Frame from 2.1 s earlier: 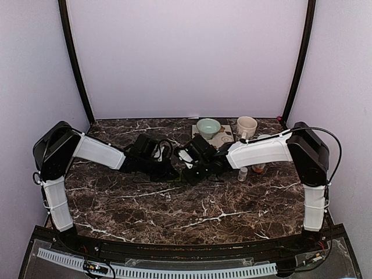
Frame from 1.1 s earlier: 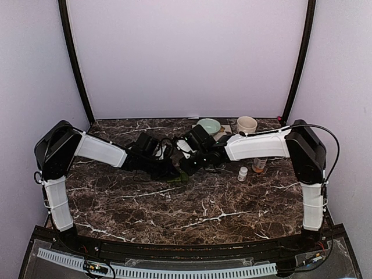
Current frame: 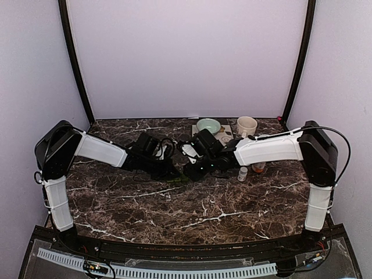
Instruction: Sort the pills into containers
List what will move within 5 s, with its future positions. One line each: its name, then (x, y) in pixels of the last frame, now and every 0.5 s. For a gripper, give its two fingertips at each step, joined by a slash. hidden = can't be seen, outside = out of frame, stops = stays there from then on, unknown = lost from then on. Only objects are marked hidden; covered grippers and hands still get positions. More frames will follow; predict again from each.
robot's left gripper: (178, 176)/(179, 176) (179, 176)/(179, 176) (179, 176)/(179, 176) (178, 176)/(179, 176) (178, 177)/(178, 177) (178, 177)/(178, 177) (178, 177)/(178, 177) (178, 177)/(178, 177) (175, 175)/(177, 175) (169, 175)/(174, 173) (164, 176)/(172, 173)
robot's right gripper: (185, 174)/(192, 167) (184, 175)/(191, 168) (184, 181)/(190, 174) (182, 177)/(187, 171) (182, 175)/(187, 169) (182, 172)/(187, 167) (182, 170)/(188, 165) (183, 170)/(189, 166) (183, 170)/(189, 166) (182, 169)/(188, 166) (182, 169)/(182, 169)

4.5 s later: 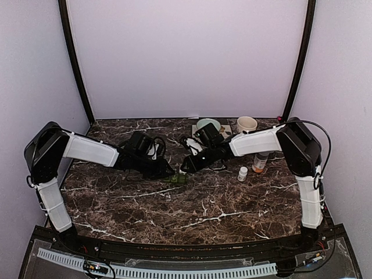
green pill organizer: (177, 178) (178, 176) (180, 175) (181, 169) (182, 170) (185, 171) stops
robot's left gripper: (168, 175)/(174, 173) (164, 176)/(171, 173) (159, 177)/(167, 174) (160, 177)/(168, 173) (160, 176)/(168, 173) (160, 178)/(169, 174) (157, 181)/(168, 176) (149, 159)/(162, 156) (136, 144)/(152, 145) (139, 136)/(154, 137) (141, 145)/(158, 147)
robot's right gripper: (182, 169)/(187, 166) (181, 169)/(182, 169) (188, 173)/(188, 173) (190, 162)/(191, 162) (192, 164)/(193, 164) (193, 168)/(198, 167) (196, 165)/(203, 163) (201, 153)/(210, 151) (218, 127)/(234, 126) (228, 121)/(246, 122) (230, 154)/(245, 154)

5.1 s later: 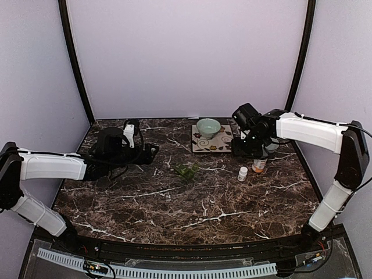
small white pill bottle: (242, 174) (242, 174) (242, 174) (242, 174) (242, 174) (242, 174) (236, 168) (218, 152) (201, 145) (190, 142) (186, 141)
robot's left gripper: (141, 146)/(158, 148) (141, 148)/(158, 150) (141, 149)/(158, 151) (142, 149)/(159, 151) (142, 149)/(159, 151) (142, 149)/(159, 151) (146, 151)/(162, 153) (164, 149)/(174, 150) (177, 145)/(179, 144) (182, 145)/(182, 143) (184, 145)/(182, 144)
robot's right gripper: (233, 155)/(247, 156) (238, 164)/(251, 165) (238, 167)/(251, 168) (239, 168)/(250, 169) (239, 170)/(250, 170) (241, 170)/(247, 170) (237, 167)/(244, 167) (219, 147)/(224, 148) (203, 142)/(207, 143) (194, 139)/(198, 141) (189, 136)/(192, 138)

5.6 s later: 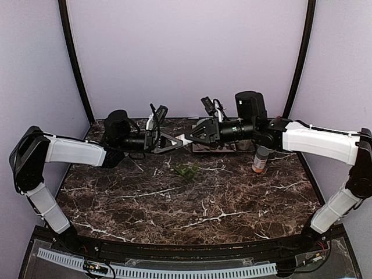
robot's left gripper: (183, 145)/(182, 144) (182, 145)/(179, 144) (181, 146)/(177, 144) (180, 143)/(176, 143) (177, 138)/(176, 140) (179, 145)/(180, 148) stops

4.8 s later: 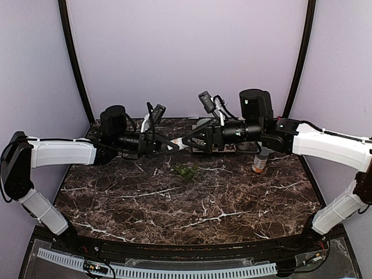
robot's left gripper: (179, 148)/(177, 150) (176, 141)/(176, 144) (178, 146)/(179, 150) (179, 146)/(179, 150) (179, 146)/(180, 150) (180, 147)/(179, 149) (180, 149)/(178, 151) stops
robot's right gripper: (183, 142)/(189, 135) (185, 133)/(194, 137) (185, 132)/(193, 138) (184, 136)/(190, 142) (184, 140)/(187, 142) (188, 141)/(190, 140) (187, 143)/(190, 140) (187, 144)/(190, 140) (186, 147)/(192, 140) (185, 143)/(193, 141) (186, 138)/(193, 144)

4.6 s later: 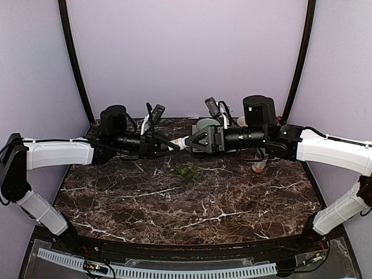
small white pill bottle: (179, 144) (183, 148) (183, 148) (183, 147) (182, 146) (180, 144) (179, 149) (179, 158) (181, 168) (180, 172) (180, 174)
robot's left gripper: (180, 147)/(178, 150) (181, 151)/(181, 155) (181, 149)/(182, 154) (181, 149)/(182, 153) (181, 149)/(181, 153) (180, 146)/(179, 149) (178, 153)/(177, 156) (178, 162)/(179, 165) (180, 171)/(182, 174) (179, 176)/(181, 179) (179, 175)/(181, 178)
robot's right gripper: (186, 142)/(194, 142) (186, 137)/(192, 142) (186, 139)/(192, 144) (188, 142)/(191, 145) (189, 143)/(192, 144) (193, 145)/(195, 143) (198, 145)/(202, 143) (203, 154)/(206, 152) (208, 154)/(212, 153) stops

